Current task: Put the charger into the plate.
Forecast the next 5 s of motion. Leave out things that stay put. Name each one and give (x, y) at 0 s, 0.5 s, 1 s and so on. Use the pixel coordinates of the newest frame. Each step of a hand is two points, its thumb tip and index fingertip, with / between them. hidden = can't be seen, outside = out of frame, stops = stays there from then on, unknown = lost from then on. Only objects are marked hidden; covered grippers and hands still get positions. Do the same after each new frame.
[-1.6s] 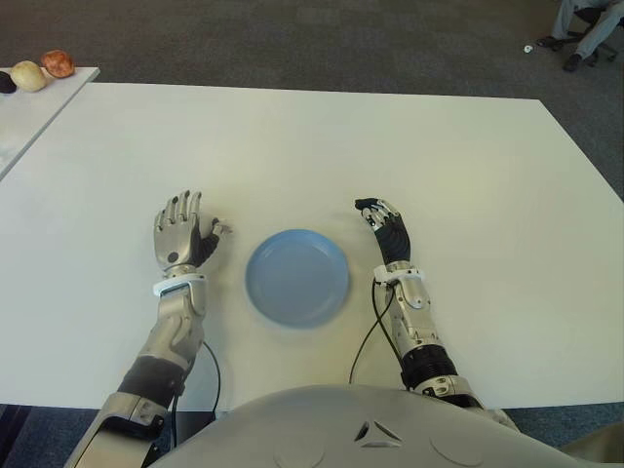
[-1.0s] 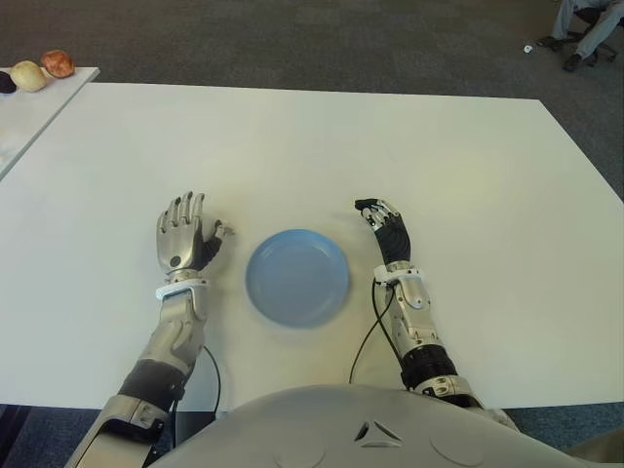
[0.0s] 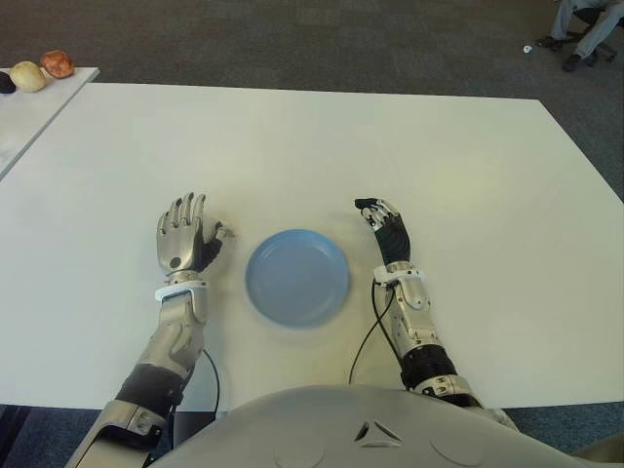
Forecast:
left robot hand: (219, 222)/(203, 195) (220, 220)/(200, 192) (220, 218)/(198, 189) (218, 214)/(195, 184) (219, 210)/(194, 179) (222, 213)/(198, 181) (226, 218)/(203, 187) (231, 225)/(209, 195) (233, 232)/(213, 202) (233, 238)/(213, 209) (233, 239)/(213, 210)

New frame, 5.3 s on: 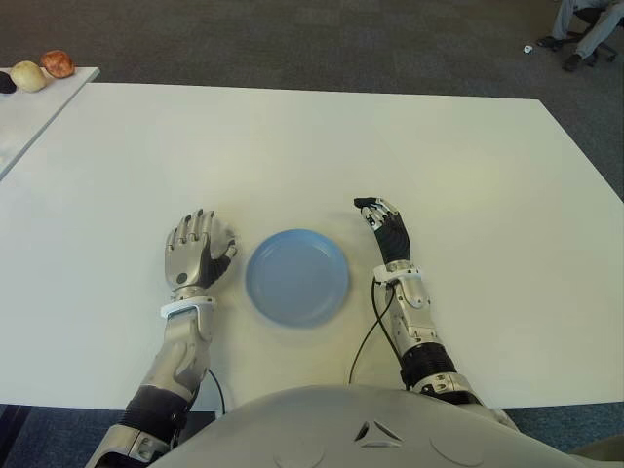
left robot hand: (233, 240)/(213, 211) (233, 236)/(212, 207) (232, 233)/(211, 204) (232, 226)/(208, 199) (230, 221)/(206, 194) (230, 219)/(205, 191) (229, 217)/(200, 188) (228, 218)/(196, 197) (229, 217)/(196, 207) stops

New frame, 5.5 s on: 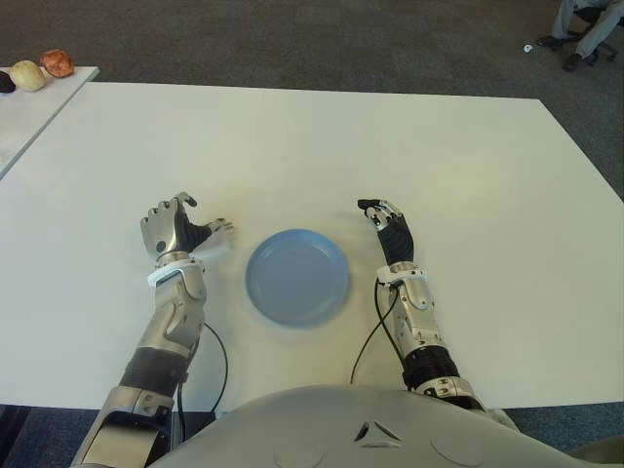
left robot hand: (224, 219)/(196, 205) (223, 220)/(196, 205) (225, 214)/(196, 198) (227, 204)/(197, 185) (225, 192)/(195, 165) (212, 192)/(192, 151) (203, 218)/(199, 163) (208, 247)/(215, 193) (210, 260)/(221, 205) (220, 257)/(228, 203) (233, 253)/(238, 200)

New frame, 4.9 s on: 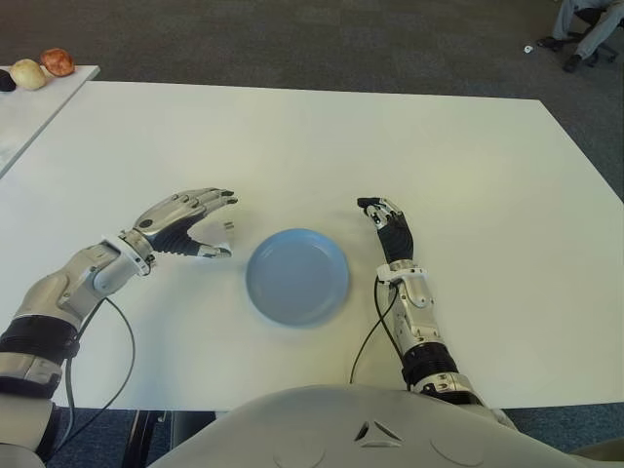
left robot hand: (231, 254)/(237, 201) (244, 247)/(244, 198) (248, 247)/(245, 200) (244, 251)/(241, 205) (240, 255)/(238, 208) (235, 257)/(235, 208) (230, 260)/(231, 209) (225, 261)/(226, 210) (219, 263)/(220, 211) (217, 263)/(217, 214) (221, 263)/(217, 216)

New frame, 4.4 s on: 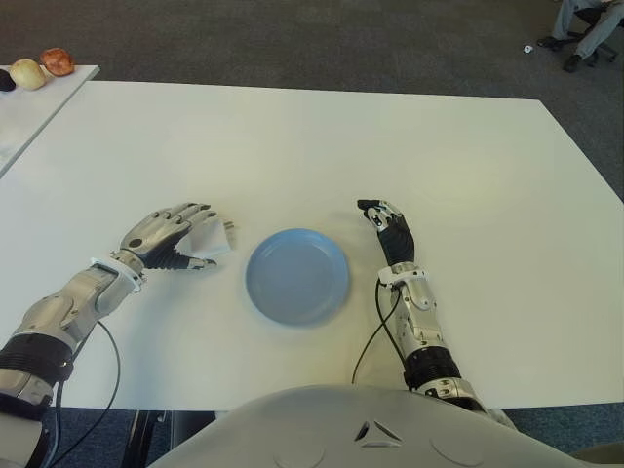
white charger: (210, 240) (210, 240) (210, 240) (210, 240) (209, 239) (209, 233) (207, 229) (210, 232) (217, 226) (225, 214) (234, 202)
left robot hand: (216, 263)/(216, 214) (221, 263)/(217, 216) (222, 263)/(217, 216) (223, 262)/(218, 215) (224, 258)/(217, 212) (220, 246)/(213, 214) (222, 244)/(207, 213) (226, 247)/(209, 215) (234, 243)/(216, 208) (245, 235)/(226, 194) (255, 227)/(235, 179)

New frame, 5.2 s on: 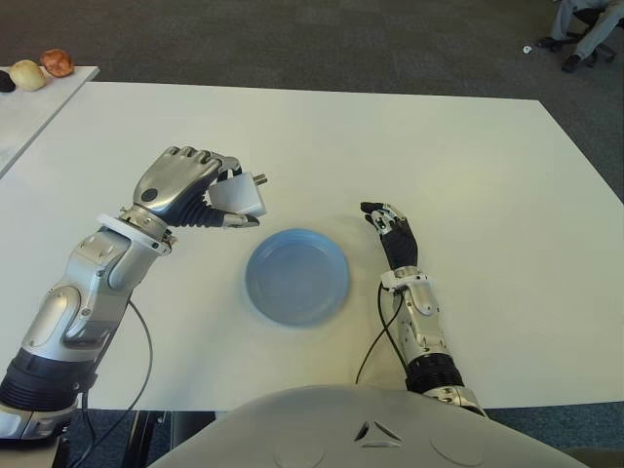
white charger: (237, 197) (256, 208) (276, 220) (286, 227) (288, 245) (284, 268) (278, 283) stops
left robot hand: (259, 223)/(239, 174) (276, 233)/(259, 184) (294, 242)/(279, 197) (304, 246)/(288, 205) (302, 263)/(295, 219) (302, 271)/(304, 216) (304, 263)/(309, 198) (297, 247)/(301, 176) (285, 216)/(278, 138) (241, 208)/(222, 151) (193, 215)/(168, 188)
right robot hand: (367, 215)/(361, 206) (366, 215)/(361, 206) (365, 215)/(360, 205) (366, 215)/(362, 204) (374, 215)/(371, 196) (381, 213)/(378, 190) (382, 211)/(381, 188) (380, 211)/(378, 188) (378, 211)/(376, 187) (380, 210)/(378, 186) (383, 209)/(381, 185)

